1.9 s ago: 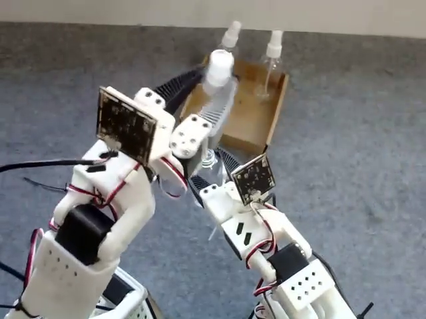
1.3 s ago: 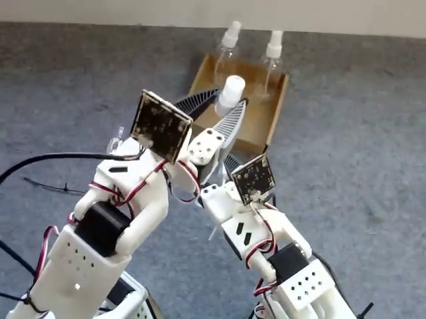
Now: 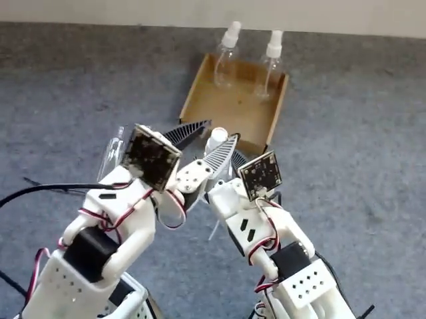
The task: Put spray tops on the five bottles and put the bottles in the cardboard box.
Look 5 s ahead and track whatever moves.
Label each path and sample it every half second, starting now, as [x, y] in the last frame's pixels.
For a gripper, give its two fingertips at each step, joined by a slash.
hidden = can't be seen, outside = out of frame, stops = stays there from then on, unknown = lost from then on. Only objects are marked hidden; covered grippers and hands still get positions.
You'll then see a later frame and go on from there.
white spray top: [216, 154] [219, 155] [231, 140] [202, 98] [195, 92] [196, 96] [202, 93] [211, 81] [215, 76] [213, 80] [213, 82]
clear plastic bottle: [218, 174] [217, 175] [227, 159] [202, 129] [196, 119] [197, 115] [202, 108] [210, 98] [212, 94] [210, 98] [211, 100]
left gripper: [210, 122]/[238, 135] [199, 120]/[226, 132] [148, 119]/[177, 124] [135, 148]/[178, 153] [134, 156]/[182, 159] [133, 156]/[184, 159] [130, 154]/[181, 157] [125, 153]/[176, 156] stops
right gripper: [198, 169]/[228, 148] [197, 171]/[227, 148] [210, 144]/[246, 133] [186, 114]/[220, 107] [181, 106]/[213, 99] [183, 103]/[214, 97] [188, 96]/[219, 91] [197, 85]/[227, 81] [198, 81]/[228, 78] [197, 84]/[227, 80] [197, 86]/[232, 82]

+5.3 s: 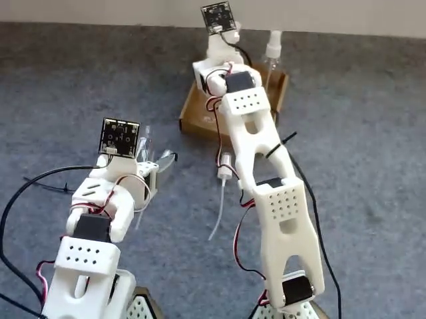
clear plastic bottle: [211, 100] [216, 100] [220, 100] stops
right gripper: [198, 86]/[236, 82] [202, 88]/[242, 84] [203, 79]/[244, 75] [207, 71]/[251, 69] [214, 78]/[258, 77] [221, 86]/[263, 84] [221, 100]/[264, 96] [208, 130]/[252, 121] [205, 129]/[250, 119] [205, 118]/[251, 110] [204, 110]/[250, 102]

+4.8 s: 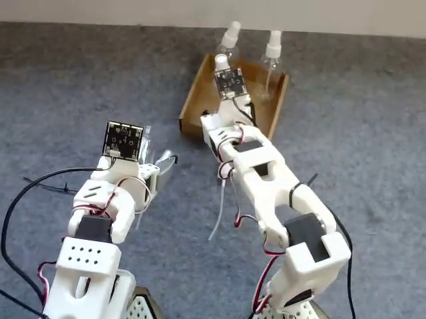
white spray top: [221, 80] [221, 80] [221, 80] [221, 80] [215, 77] [213, 74] [212, 68] [213, 69] stops
clear plastic bottle: [220, 100] [220, 100] [220, 100] [220, 100] [216, 96] [215, 93] [214, 87] stops
right gripper: [205, 112]/[252, 104] [203, 106]/[248, 100] [206, 102]/[250, 97] [205, 97]/[246, 92] [202, 92]/[232, 85] [200, 87]/[230, 81] [198, 80]/[229, 75] [199, 82]/[232, 77] [202, 83]/[241, 80] [203, 83]/[247, 81] [206, 86]/[251, 85]

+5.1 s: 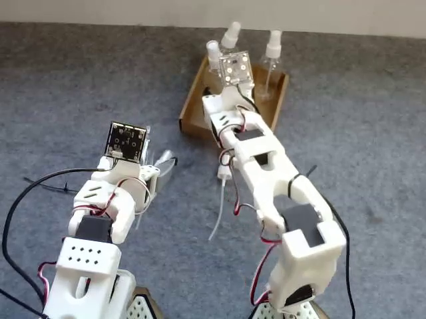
clear plastic bottle: [140, 161] [140, 161] [140, 161] [140, 161] [140, 161] [140, 161] [138, 161] [131, 160] [155, 153] [268, 189] [332, 204]
white spray top: [156, 182] [156, 182] [156, 182] [156, 182] [156, 182] [156, 182] [164, 185] [183, 191] [187, 193] stops
left gripper: [128, 154]/[176, 159] [128, 154]/[176, 159] [128, 154]/[176, 159] [50, 167]/[99, 164] [2, 184]/[32, 171] [0, 199]/[3, 179] outside outside outside [87, 166]/[135, 167] [125, 164]/[167, 173]
right gripper: [207, 88]/[252, 86] [217, 116]/[264, 112] [224, 186]/[270, 171] [212, 187]/[256, 170] [173, 174]/[214, 156] [121, 160]/[161, 142] [116, 169]/[153, 151] [113, 167]/[144, 153] [138, 161]/[168, 147] [249, 193]/[282, 189] [316, 209]/[348, 211]

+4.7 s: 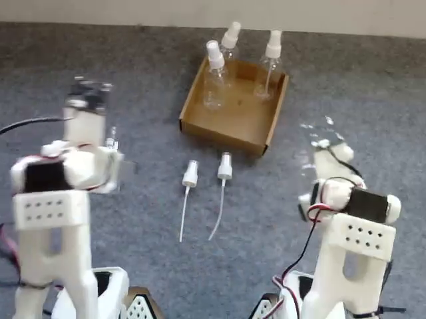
clear plastic bottle: [321, 208] [339, 201] [340, 199] [341, 199] [344, 197] [350, 189] [351, 163] [352, 167] [353, 171] [357, 164] [349, 136]
white spray top: [187, 193] [187, 193] [187, 193] [184, 192] [171, 194] [161, 207] [160, 203] [160, 203] [161, 202] stops
left gripper: [87, 166]/[135, 167] [150, 163]/[189, 176] [172, 171]/[202, 185] [176, 168]/[203, 179] [175, 171]/[190, 178] [165, 182]/[181, 189] [162, 179]/[179, 186] [163, 179]/[180, 186] [163, 178]/[181, 186] [164, 178]/[181, 185] [161, 175]/[179, 182]
right gripper: [302, 209]/[336, 210] [326, 209]/[356, 211] [328, 208]/[357, 211] [328, 208]/[357, 211] [331, 207]/[359, 210] [337, 198]/[365, 201] [338, 167]/[367, 171] [339, 172]/[367, 176] [340, 178]/[368, 182] [343, 174]/[372, 178] [334, 148]/[365, 150]

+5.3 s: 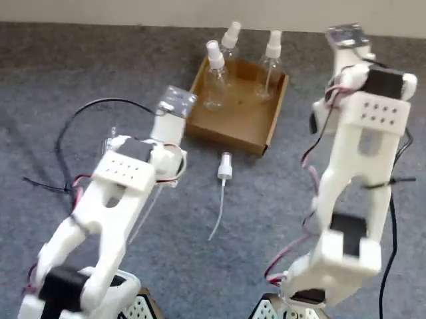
clear plastic bottle: [329, 115] [243, 158] [196, 173] [200, 176] [206, 176] stops
white spray top: [156, 196] [126, 130] [115, 83] [181, 96] [202, 92] [209, 96] [212, 114] [205, 131] [199, 152] [199, 157] [201, 159]
left gripper: [158, 169]/[175, 176] [120, 104]/[144, 105] [105, 56]/[135, 53] [171, 69]/[200, 72] [193, 62]/[221, 66] [203, 65]/[229, 70] [209, 89]/[231, 95] [202, 108]/[222, 113] [192, 117]/[222, 126] [188, 126]/[220, 135] [184, 134]/[216, 143]
right gripper: [313, 124]/[346, 125] [226, 162]/[257, 149] [177, 174]/[207, 155] [177, 177]/[203, 152] [182, 174]/[208, 153] stops

